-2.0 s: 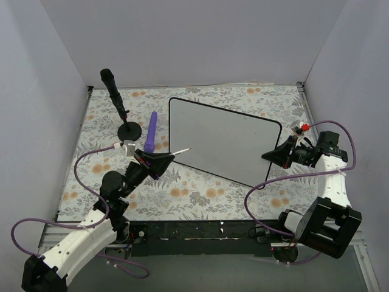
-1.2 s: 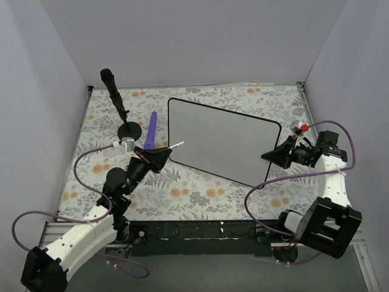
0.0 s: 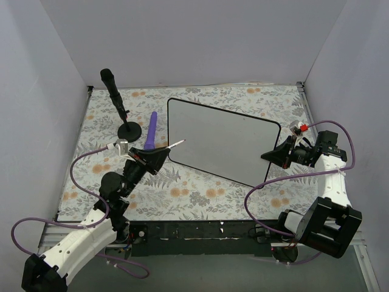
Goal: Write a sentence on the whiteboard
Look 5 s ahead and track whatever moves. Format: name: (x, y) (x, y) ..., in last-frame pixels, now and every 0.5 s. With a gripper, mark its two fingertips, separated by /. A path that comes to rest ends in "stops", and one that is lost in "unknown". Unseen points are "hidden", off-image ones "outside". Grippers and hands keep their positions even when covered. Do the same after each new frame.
white marker with red tip: (172, 146) (176, 145) (175, 135) (168, 131) (164, 130) (164, 131) stops
robot's left gripper: (168, 147)/(169, 148) (172, 146)/(173, 146) (171, 135)/(173, 136) (162, 130)/(163, 131) (160, 131)/(162, 132) (160, 132)/(162, 133) stops

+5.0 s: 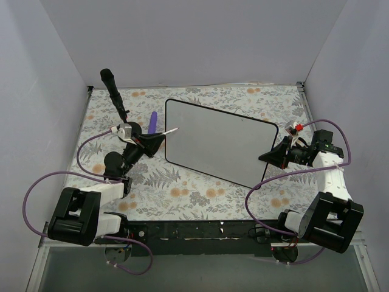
white marker with red tip: (167, 133) (167, 133) (167, 133) (167, 134) (167, 135) (167, 137) (165, 140) (166, 137) (167, 133) (167, 137) (166, 144)
robot's left gripper: (163, 133)/(164, 134) (163, 134)/(165, 135) (164, 133)/(165, 134) (165, 132)/(166, 133) (165, 133)/(166, 133) (164, 137)/(165, 138) (163, 142)/(164, 143) (162, 135)/(163, 136) (165, 134)/(166, 134) (165, 137)/(166, 138) (163, 144)/(165, 144)

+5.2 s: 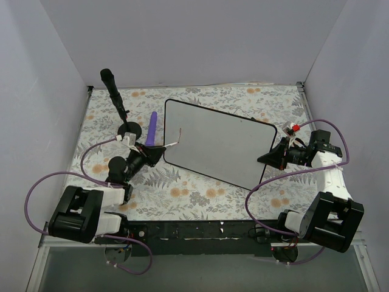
white marker with red tip: (166, 146) (166, 136) (167, 133) (168, 133) (170, 134) (170, 137) (170, 139) (170, 140) (170, 141) stops
robot's left gripper: (163, 146)/(165, 147) (163, 136)/(165, 137) (164, 134)/(165, 134) (165, 133)/(167, 133) (167, 135)/(168, 135) (167, 137)/(168, 138) (166, 138)/(167, 139) (165, 138)/(166, 139) (166, 141)/(168, 141) (167, 144)/(169, 145) (167, 145)/(168, 145)

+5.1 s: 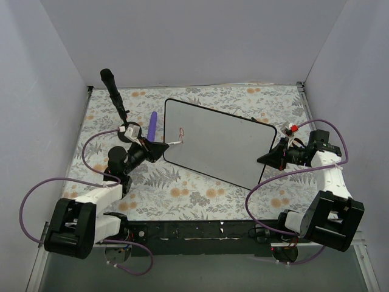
white marker with red tip: (170, 144) (170, 141) (176, 144) (176, 135) (176, 134) (175, 135) (175, 135) (176, 137) (177, 138) (177, 140) (176, 143)
robot's left gripper: (167, 144)/(168, 144) (166, 141)/(168, 141) (174, 143)/(175, 144) (173, 133)/(174, 133) (173, 134)/(174, 134) (172, 134)/(173, 134) (172, 136)/(173, 137) (173, 137)/(174, 137) (174, 138)/(175, 138) (173, 140)/(174, 141) (172, 144)/(174, 144)

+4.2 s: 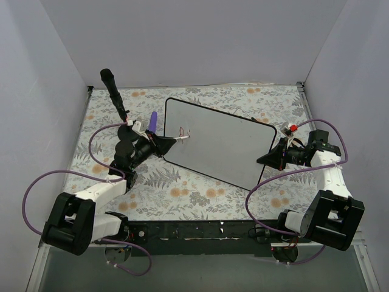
robot's left gripper: (174, 138)/(175, 139) (172, 142)/(174, 143) (173, 144)/(175, 144) (174, 142)/(175, 142) (173, 142)/(174, 143) (174, 144)/(175, 144) (182, 141)/(184, 142) (181, 138)/(182, 138) (180, 137)/(182, 137) (178, 136)/(179, 137) (180, 140)/(181, 141)

